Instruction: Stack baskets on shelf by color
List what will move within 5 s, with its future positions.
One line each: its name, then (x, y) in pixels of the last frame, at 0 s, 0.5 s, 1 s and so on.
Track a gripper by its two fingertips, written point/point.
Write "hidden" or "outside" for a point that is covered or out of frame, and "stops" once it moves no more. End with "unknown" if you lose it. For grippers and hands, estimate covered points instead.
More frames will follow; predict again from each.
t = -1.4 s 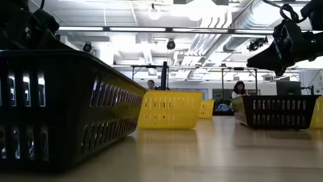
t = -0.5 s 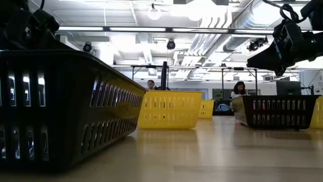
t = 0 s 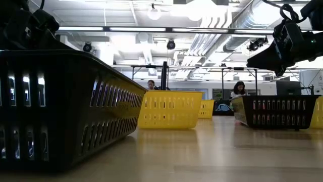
robot's right gripper: (247, 63)/(247, 66) (247, 63)/(247, 66) (247, 63)/(247, 66) (247, 63)/(247, 67) (244, 50)/(244, 54) (246, 12)/(246, 18) (220, 9)/(221, 15) (195, 20)/(198, 25) (184, 43)/(189, 48) (183, 71)/(189, 75) (182, 93)/(191, 98)

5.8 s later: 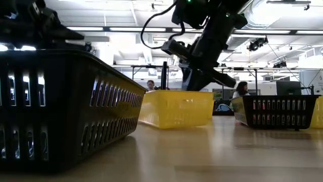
yellow plastic basket: (174, 109) (146, 73) (135, 57) (136, 55) (134, 53) (132, 52) (128, 57) (130, 63) (135, 71) (139, 82) (143, 93)
robot's left gripper: (87, 47)/(84, 38) (92, 20)/(88, 12) (106, 19)/(104, 13) (123, 35)/(122, 34) (132, 50)/(131, 52) (129, 57)/(129, 59) (126, 59)/(126, 59) (125, 63)/(125, 63) (133, 66)/(133, 66) (136, 79)/(136, 79) (139, 91)/(139, 91)
robot's right gripper: (181, 100)/(182, 100) (151, 60)/(151, 61) (149, 47)/(149, 47) (151, 46)/(151, 46) (149, 44)/(149, 44) (147, 42)/(147, 42) (146, 41)/(149, 44) (151, 22)/(157, 27) outside/(168, 4) outside outside

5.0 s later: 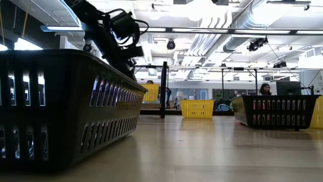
robot's left gripper: (139, 91)/(139, 91) (139, 91)/(139, 91) (138, 91)/(138, 92) (136, 86)/(136, 88) (126, 72)/(126, 73) (95, 61)/(98, 57) (64, 64)/(70, 60) (41, 79)/(51, 79) (36, 91)/(46, 94) (28, 102)/(36, 106) (35, 103)/(36, 103)
robot's right gripper: outside outside outside outside/(183, 1) outside/(183, 1) (181, 4)/(186, 9) (183, 7)/(187, 12) (181, 2)/(184, 8) (182, 4)/(184, 9) (183, 6)/(186, 11) (186, 9)/(188, 14)

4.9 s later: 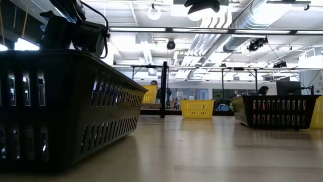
robot's left gripper: (33, 105)/(34, 105) (66, 86)/(66, 86) (87, 68)/(87, 68) (91, 71)/(91, 71) (91, 79)/(92, 79) (92, 88)/(92, 88) (99, 90)/(99, 90) (97, 90)/(97, 90) (96, 90)/(99, 90) (95, 90)/(99, 90) (98, 79)/(102, 79)
robot's right gripper: (185, 8)/(187, 13) (188, 11)/(190, 16) (188, 11)/(190, 16) (188, 12)/(190, 16) (189, 14)/(191, 18) (189, 16)/(192, 19) (190, 18)/(192, 21) (190, 18)/(193, 21) (190, 19)/(193, 22) stops

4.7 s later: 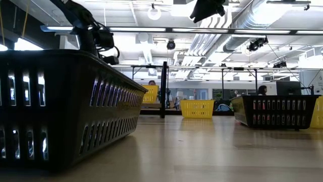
red plastic basket: hidden hidden hidden hidden hidden hidden hidden hidden hidden (313, 48) (271, 46)
robot's left gripper: (96, 88)/(100, 87) (98, 74)/(102, 73) (106, 43)/(109, 41) (107, 20)/(109, 16) (100, 2)/outside outside outside outside outside (98, 2)/outside (99, 2)/outside
robot's right gripper: (191, 19)/(193, 22) (195, 22)/(197, 26) (206, 23)/(209, 29) (229, 7)/(235, 16) outside/(304, 6) outside outside outside outside outside (271, 26)/(271, 26)

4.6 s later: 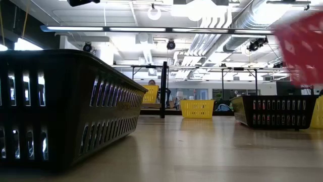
red plastic basket: (313, 48) (260, 45) (208, 42) (164, 39) (153, 35) (146, 31) (139, 30) (132, 27) (126, 24) stops
robot's left gripper: (98, 2)/outside (99, 3)/outside (97, 2)/outside (115, 10)/(111, 4) (135, 3)/outside (136, 19)/(133, 19) (131, 28)/(129, 28) (128, 31)/(128, 31) (122, 34)/(120, 36) (120, 33)/(120, 33) (120, 33)/(120, 33)
robot's right gripper: outside (246, 25)/(246, 25) (195, 38)/(195, 38) (176, 42)/(176, 42) (166, 40)/(166, 40) (161, 37)/(161, 37) (155, 31)/(155, 31) (154, 28)/(154, 28) (148, 21)/(148, 21) (148, 21)/(148, 21) (147, 25)/(147, 25)

